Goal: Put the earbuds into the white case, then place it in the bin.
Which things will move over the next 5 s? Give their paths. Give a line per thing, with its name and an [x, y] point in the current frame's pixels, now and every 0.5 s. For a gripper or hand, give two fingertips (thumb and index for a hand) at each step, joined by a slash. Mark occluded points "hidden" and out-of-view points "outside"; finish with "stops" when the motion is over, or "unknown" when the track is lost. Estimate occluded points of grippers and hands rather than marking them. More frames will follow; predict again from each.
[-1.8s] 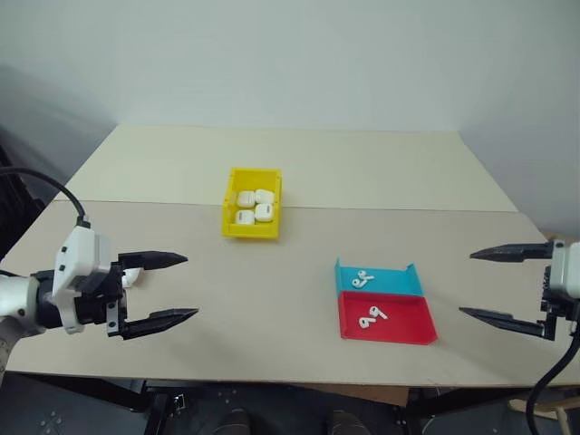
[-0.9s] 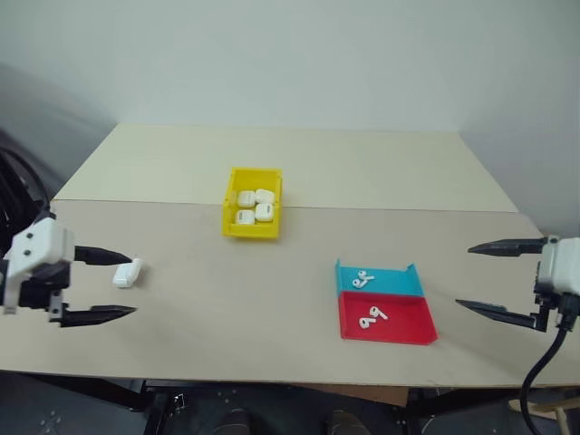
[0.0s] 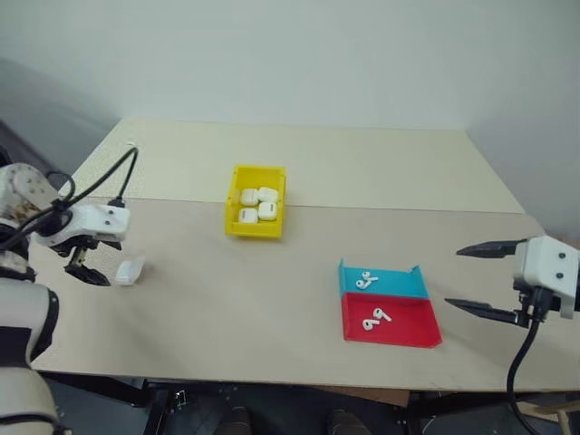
white earbud charging case: [130, 271] [130, 271] [128, 271] [128, 271] [128, 271] [193, 275] [259, 278] [267, 288] [266, 289] [268, 292] [270, 296]
left gripper: [121, 249]/[111, 285] [132, 255]/[123, 285] [130, 259]/[121, 291] [130, 261]/[124, 293] [129, 264]/[123, 287] [196, 263]/[197, 295] [263, 263]/[271, 303] [272, 270]/[280, 312] [270, 271]/[278, 314] [272, 274]/[280, 316] [273, 278]/[281, 320]
right gripper: [455, 253]/[444, 299] [457, 256]/[444, 302] [460, 254]/[446, 298] [462, 255]/[448, 300] [462, 257]/[449, 303] [424, 271]/[423, 319] [386, 284]/[398, 335] [363, 294]/[373, 332] [359, 302]/[365, 328] [361, 309]/[365, 330] [363, 314]/[366, 330]

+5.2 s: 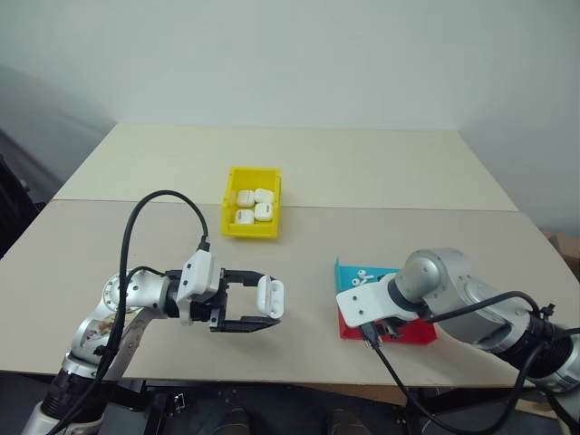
white earbud charging case: [270, 297] [270, 297] [273, 296] [289, 287] [309, 273] [321, 252] [322, 255] [321, 258] [308, 268] [251, 304] [250, 308]
white earbud: hidden hidden hidden hidden [363, 208] [352, 204] [326, 238] [327, 245] [316, 258] [257, 295] [257, 299]
left gripper: [274, 280]/[281, 321] [274, 280]/[281, 321] [277, 278]/[285, 320] [294, 267]/[303, 315] [314, 252]/[324, 303] [325, 232]/[337, 282] [325, 236]/[338, 287] [325, 239]/[337, 289] [312, 248]/[322, 297] [256, 287]/[257, 327] [255, 291]/[257, 331]
right gripper: [363, 315]/[366, 330] [364, 317]/[366, 327] [365, 307]/[366, 316] [366, 256]/[363, 268] [359, 201]/[354, 216] [344, 194]/[341, 214] [321, 225]/[319, 248] [324, 224]/[321, 258] [337, 226]/[335, 264] [367, 240]/[372, 264] [350, 254]/[361, 276]

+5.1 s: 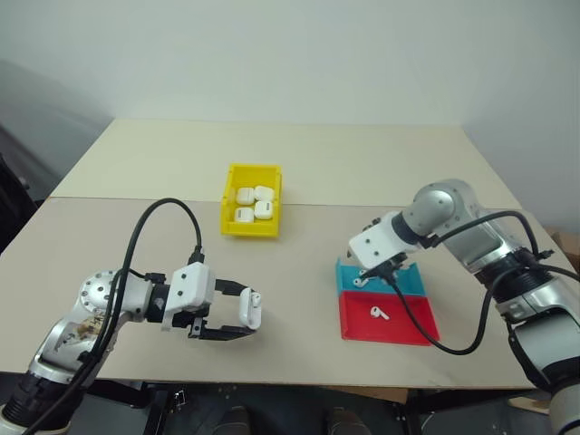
white earbud charging case: [250, 309] [253, 310] [255, 313] [255, 313] [255, 313] [255, 313] [255, 313] [255, 314] [256, 311] [266, 286] [301, 265]
white earbud: [256, 300] [259, 301] [260, 304] [260, 304] [260, 304] [260, 304] [260, 304] [260, 304] [262, 302] [274, 275] [307, 254]
white earbud: [360, 282] [359, 282] [359, 282] [359, 282] [359, 282] hidden hidden hidden hidden [355, 237] [359, 229]
left gripper: [255, 292]/[256, 332] [257, 294]/[259, 333] [259, 295]/[260, 334] [259, 295]/[260, 334] [259, 295]/[260, 334] [259, 295]/[260, 334] [259, 296]/[260, 334] [259, 296]/[260, 335] [260, 293]/[262, 333] [271, 266]/[277, 312] [305, 246]/[314, 291]
right gripper: [347, 256]/[359, 278] [345, 266]/[360, 285] [349, 271]/[360, 286] [351, 275]/[360, 287] [353, 276]/[360, 287] [353, 277]/[359, 287] [354, 278]/[358, 287] [354, 278]/[358, 286] [354, 272]/[357, 281] [355, 232]/[357, 246] [358, 222]/[355, 239]

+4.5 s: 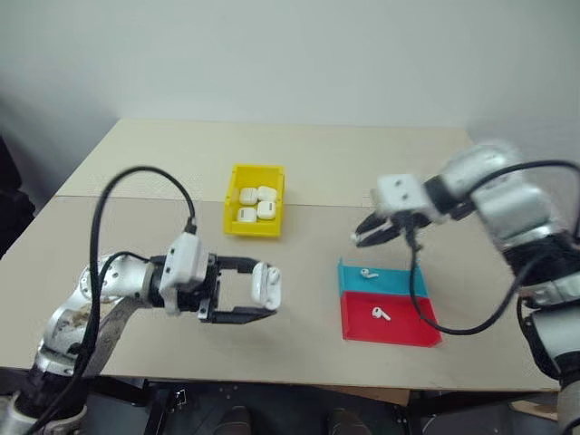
white earbud charging case: [266, 286] [301, 265] [335, 244] [339, 243] [337, 242] [337, 244] [345, 256] [357, 255] [358, 260] [341, 238] [288, 189]
white earbud: [274, 275] [307, 254] [340, 233] [344, 231] [343, 232] [342, 234] [350, 247] hidden hidden hidden hidden
white earbud: [355, 237] [359, 229] [363, 220] [352, 236] [348, 247] [345, 254] [351, 263] hidden hidden hidden hidden
left gripper: [271, 266]/[277, 312] [305, 246]/[314, 291] [339, 225]/[351, 271] [343, 226]/[356, 272] [341, 227]/[354, 272] [341, 229]/[351, 273] [347, 238]/[355, 280] [359, 237]/[369, 279] [359, 241]/[367, 284] [339, 220]/[350, 258] [277, 178]/[302, 199]
right gripper: [355, 232]/[357, 246] [358, 222]/[355, 239] [360, 212]/[354, 232] [349, 230]/[343, 247] [347, 239]/[340, 259] [343, 237]/[340, 258] [348, 223]/[347, 227] [328, 251]/[328, 255] [330, 254]/[330, 258] [356, 227]/[356, 231] [379, 235]/[379, 237]
human hand: outside outside outside outside outside [16, 204]/[9, 219] [38, 209]/[33, 222] [40, 208]/[34, 220] [40, 207]/[35, 220] [40, 206]/[34, 219] [34, 207]/[31, 221]

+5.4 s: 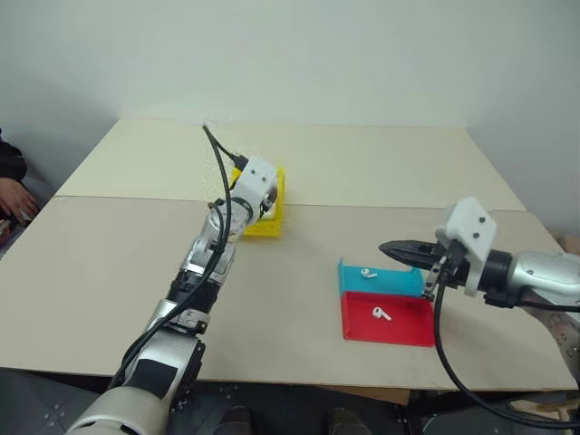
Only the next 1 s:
left gripper: [254, 201]/[275, 208] [251, 180]/[287, 186] [208, 228]/[232, 258]
right gripper: [379, 246]/[379, 248] [378, 248]/[378, 251] [427, 273]/[427, 275]
human hand: [37, 201]/[36, 216] [37, 198]/[38, 214] [22, 204]/[18, 216]

